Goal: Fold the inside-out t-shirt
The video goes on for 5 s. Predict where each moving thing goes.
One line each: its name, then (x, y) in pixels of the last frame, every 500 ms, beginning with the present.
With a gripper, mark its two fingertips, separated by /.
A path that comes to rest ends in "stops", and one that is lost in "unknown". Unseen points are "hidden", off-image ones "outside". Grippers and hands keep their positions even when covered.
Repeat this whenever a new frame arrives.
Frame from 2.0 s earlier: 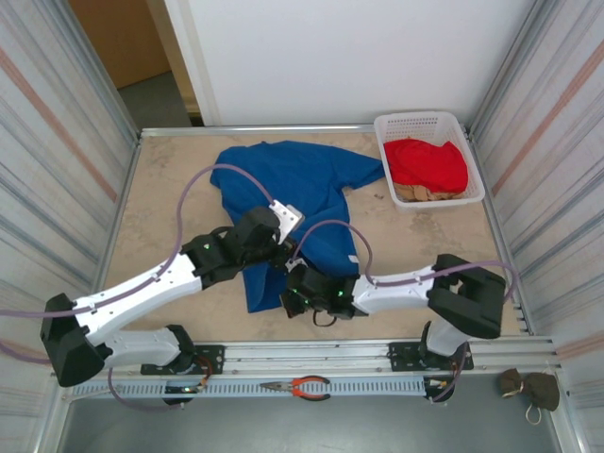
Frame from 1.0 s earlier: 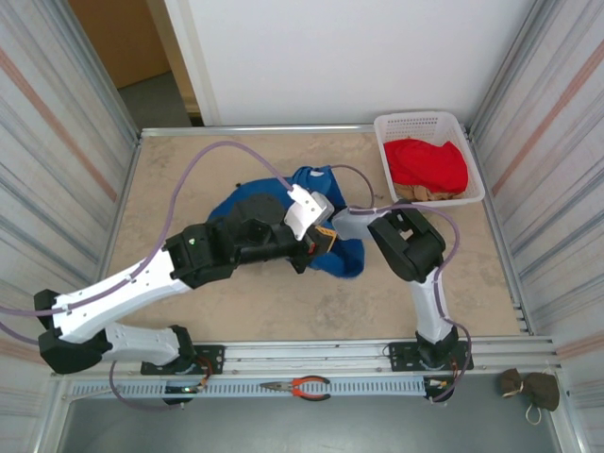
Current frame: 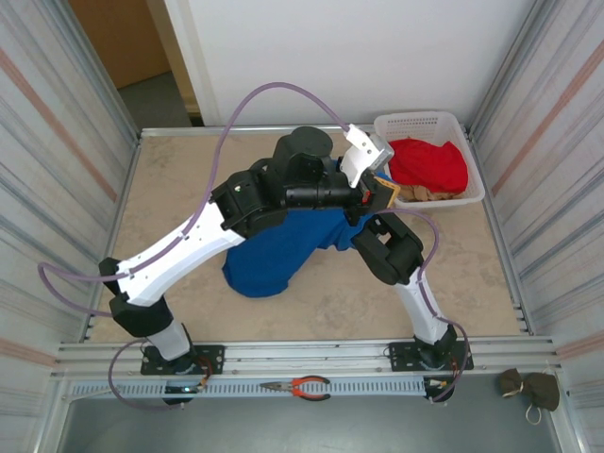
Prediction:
blue t-shirt: (296, 232) (293, 233) (288, 209) (293, 201) (301, 198) (310, 195) (293, 185) (281, 220) (279, 222) (280, 222) (288, 223)
robot's left gripper: (398, 188)/(399, 189) (377, 194)/(377, 194) (252, 144)/(252, 144) (220, 190)/(220, 190) (210, 203)/(228, 192) (264, 196)/(294, 194) (248, 180)/(248, 180) (256, 177)/(256, 177) (260, 182)/(260, 182) (252, 183)/(253, 183) (235, 200)/(249, 190)
robot's right gripper: (240, 204)/(262, 218) (271, 213)/(271, 213) (274, 193)/(274, 193) (278, 176)/(278, 176) (293, 135)/(293, 135) (296, 139)/(296, 139) (310, 124)/(310, 124) (336, 211)/(348, 221) (292, 211)/(316, 212) (315, 212)/(315, 212) (330, 198)/(331, 198)

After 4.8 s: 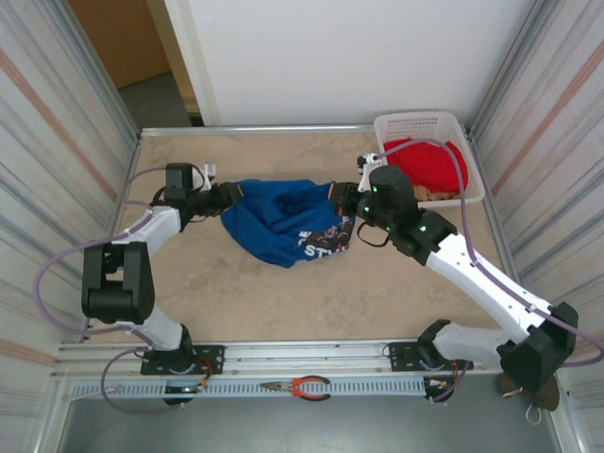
blue t-shirt: (286, 220) (292, 226) (293, 228) (295, 228) (297, 225) (300, 221) (299, 214) (290, 215) (296, 220) (303, 223) (303, 221)
robot's left gripper: (238, 196)/(243, 192) (256, 212)/(276, 207) (246, 239)/(264, 235) (239, 243)/(255, 239) (232, 240)/(251, 234) (260, 213)/(284, 211) (265, 214)/(274, 212) (243, 198)/(243, 198) (235, 210)/(258, 212) (263, 207)/(289, 218) (268, 196)/(268, 196)
robot's right gripper: (333, 184)/(333, 184) (331, 203)/(331, 203) (335, 208)/(352, 212) (295, 227)/(314, 226) (306, 200)/(306, 200) (306, 178)/(306, 178) (303, 179)/(303, 179) (329, 184)/(329, 185) (322, 166)/(322, 166) (318, 169)/(318, 169) (330, 170)/(330, 170)

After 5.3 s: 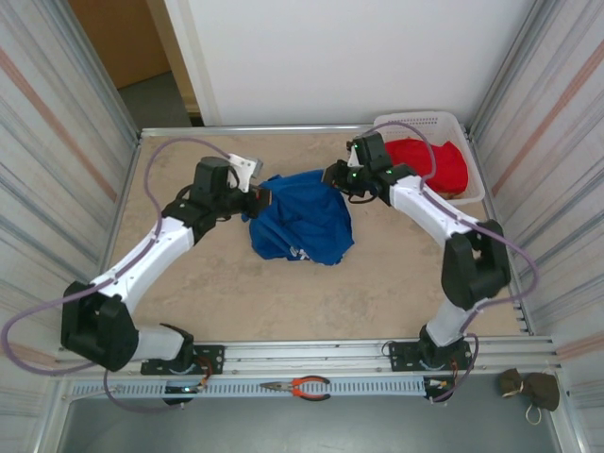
robot's left gripper: (271, 192)/(271, 192) (274, 199)/(275, 199) (276, 199)/(276, 200) (253, 190)/(253, 190) (238, 181)/(257, 176) (271, 210)/(293, 204) (296, 211)/(296, 211) stops
robot's right gripper: (328, 174)/(333, 176) (300, 214)/(307, 214) (281, 215)/(297, 216) (301, 194)/(301, 194) (310, 171)/(310, 171) (312, 192)/(312, 192) (324, 204)/(324, 204) (328, 246)/(345, 247) (307, 223)/(329, 219) (306, 217)/(325, 214) (299, 210)/(319, 207)

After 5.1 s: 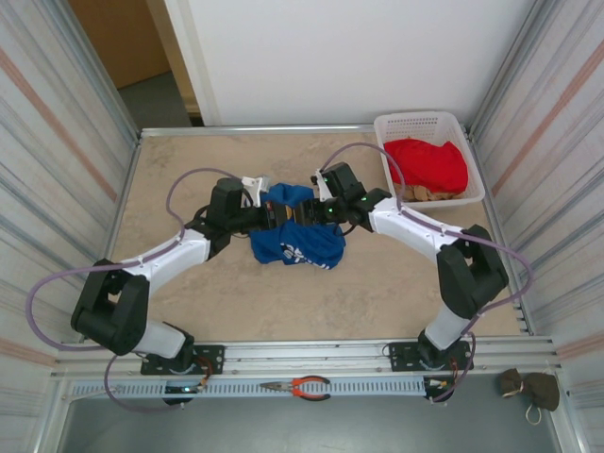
robot's left gripper: (292, 210)/(292, 210) (282, 206)/(282, 206) (267, 219)/(283, 215) (276, 212)/(291, 216) (298, 204)/(298, 204) (288, 182)/(288, 183) (289, 196)/(289, 196) (289, 196)/(289, 196) (275, 204)/(278, 204) (267, 207)/(281, 208) (291, 210)/(299, 213)
robot's right gripper: (300, 211)/(318, 208) (313, 208)/(313, 208) (300, 191)/(300, 191) (305, 191)/(306, 191) (307, 192)/(307, 192) (321, 191)/(332, 195) (310, 187)/(329, 189) (297, 208)/(316, 210) (303, 189)/(303, 189) stops

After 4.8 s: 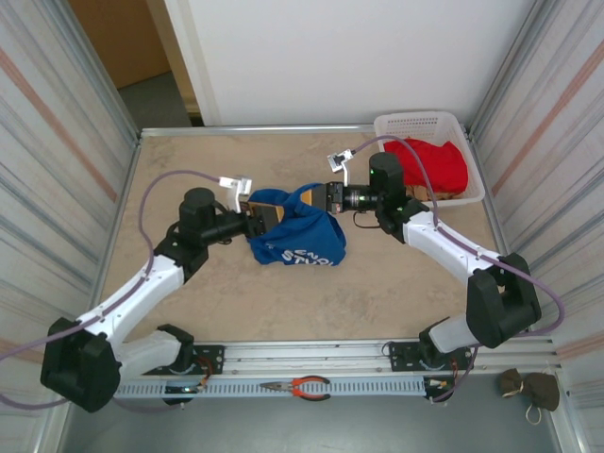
robot's left gripper: (274, 206)/(283, 209) (298, 205)/(304, 207) (297, 184)/(297, 184) (293, 173)/(293, 173) (290, 183)/(290, 183) (290, 180)/(290, 180) (276, 178)/(287, 173) (288, 194)/(302, 195) (295, 182)/(295, 182) stops
robot's right gripper: (303, 192)/(303, 192) (303, 192)/(303, 192) (310, 185)/(319, 186) (317, 200)/(330, 203) (296, 202)/(315, 198) (289, 193)/(298, 192) (313, 188)/(313, 188) (313, 194)/(314, 194) (327, 189)/(328, 189) (323, 192)/(334, 195) (313, 193)/(327, 192)

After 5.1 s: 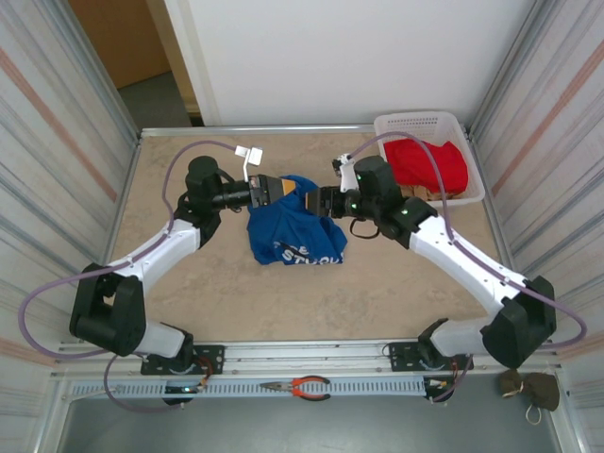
blue t-shirt: (295, 224) (295, 223) (297, 224) (302, 229) (303, 230) (301, 228) (296, 226) (295, 227) (295, 227) (309, 214) (311, 221)
robot's left gripper: (295, 183)/(295, 183) (294, 184)/(294, 184) (277, 176)/(282, 172) (293, 195)/(307, 199) (302, 196)/(316, 200) (305, 187)/(305, 187) (305, 185)/(305, 185) (305, 187)/(305, 187) (305, 187)/(305, 187) (290, 194)/(297, 194) (314, 207)/(326, 214)
robot's right gripper: (309, 193)/(324, 192) (322, 186)/(322, 186) (321, 177)/(321, 177) (323, 183)/(323, 183) (324, 181)/(324, 181) (340, 188)/(340, 188) (336, 191)/(346, 194) (314, 183)/(330, 184) (314, 182)/(318, 182) (340, 148)/(340, 148) (338, 159)/(338, 159)

